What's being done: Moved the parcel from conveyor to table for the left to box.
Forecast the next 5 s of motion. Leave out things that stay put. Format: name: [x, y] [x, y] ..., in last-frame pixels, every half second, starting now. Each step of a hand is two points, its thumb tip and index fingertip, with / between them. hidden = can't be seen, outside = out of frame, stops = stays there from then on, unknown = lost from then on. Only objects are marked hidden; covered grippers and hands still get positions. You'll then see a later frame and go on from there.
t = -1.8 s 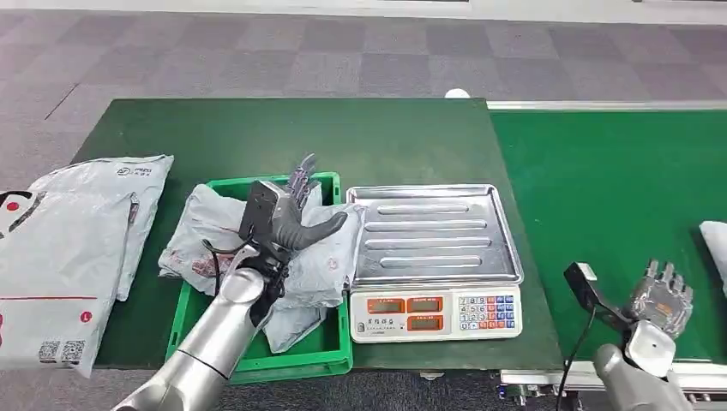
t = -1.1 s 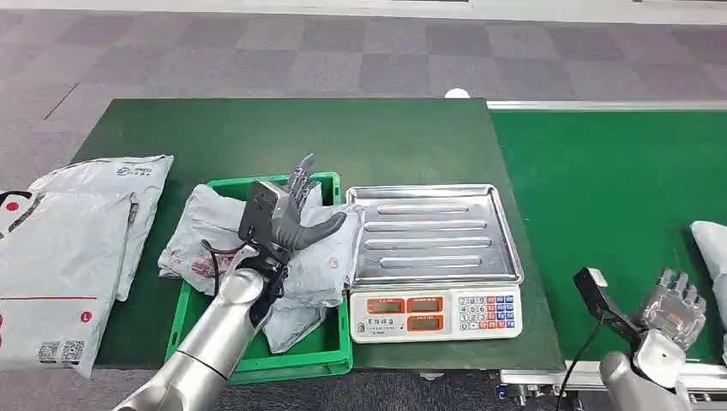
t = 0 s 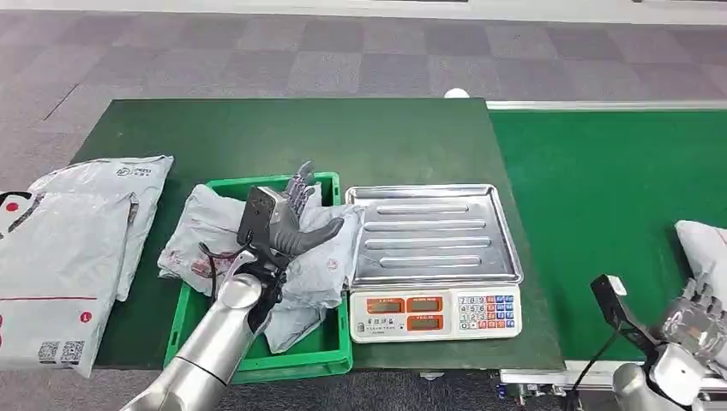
white mailer parcel with red print: [714, 291] [712, 292] [710, 292] [708, 292] [705, 292] [702, 292] [699, 292] [694, 294] [687, 296] [679, 297] [657, 302]
left robot hand: [342, 220]/[310, 161] [342, 221]/[310, 162] [342, 221]/[310, 162] [342, 221]/[310, 162] [341, 223]/[309, 164] [339, 225]/[308, 166] [338, 224]/[305, 166] [336, 224]/[304, 166] [342, 224]/[311, 166] [354, 224]/[325, 163] [360, 218]/[328, 157]
right robot hand: [670, 324]/[693, 280] [672, 324]/[696, 284] [674, 322]/[698, 282] [675, 320]/[700, 280] [680, 324]/[707, 287] [683, 325]/[711, 286] [676, 325]/[702, 285] [663, 328]/[680, 298] [656, 331]/[667, 308] [652, 332]/[661, 311] [634, 319]/[636, 295]

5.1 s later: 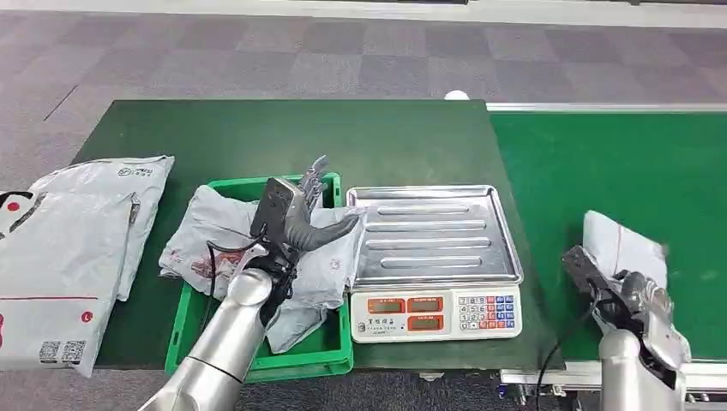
white mailer parcel with red print: [634, 286] [622, 208] [556, 142] [452, 201] [433, 213] [432, 211] [429, 212] stops
left robot hand: [357, 217]/[325, 157] [348, 216]/[316, 154] [333, 213]/[300, 154] [329, 210]/[298, 152] [328, 208]/[296, 150] [324, 206]/[293, 147] [336, 189]/[305, 128] [361, 182]/[331, 116] [390, 206]/[385, 164] [418, 235]/[439, 222] [432, 255]/[448, 249]
right robot hand: [620, 296]/[622, 272] [615, 236]/[616, 211] [561, 178]/[560, 154] [458, 230]/[453, 207] [451, 229]/[440, 195] [450, 216]/[453, 178] [463, 195]/[487, 143] [478, 185]/[510, 138] [476, 194]/[510, 145] [470, 205]/[507, 152] [471, 209]/[507, 153]

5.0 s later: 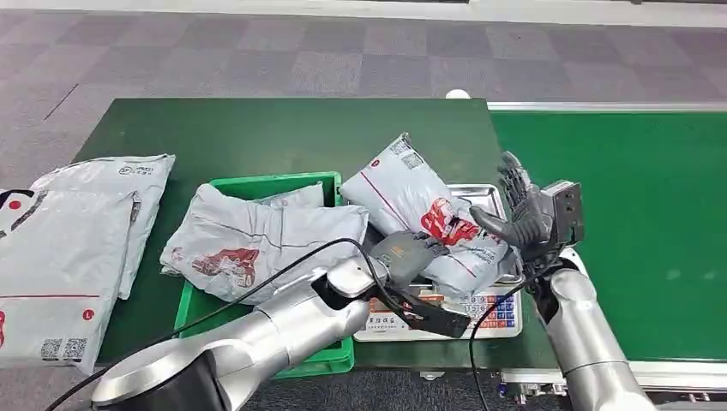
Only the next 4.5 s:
white mailer parcel with red print: [428, 217] [418, 223] [410, 221] [403, 205] [389, 186] [340, 180] [242, 182] [225, 196] [228, 198] [231, 200]
left robot hand: [432, 255]/[448, 249] [430, 258]/[444, 253] [437, 248]/[451, 239] [453, 220]/[471, 199] [452, 196]/[470, 173] [394, 176]/[406, 149] [294, 165]/[295, 132] [284, 176]/[278, 136] [290, 189]/[290, 132] [294, 199]/[299, 128]
right robot hand: [471, 209]/[507, 153] [471, 210]/[507, 153] [473, 213]/[511, 154] [482, 217]/[522, 159] [491, 227]/[531, 168] [508, 247]/[551, 188] [535, 269]/[583, 211] [545, 279]/[596, 220] stops

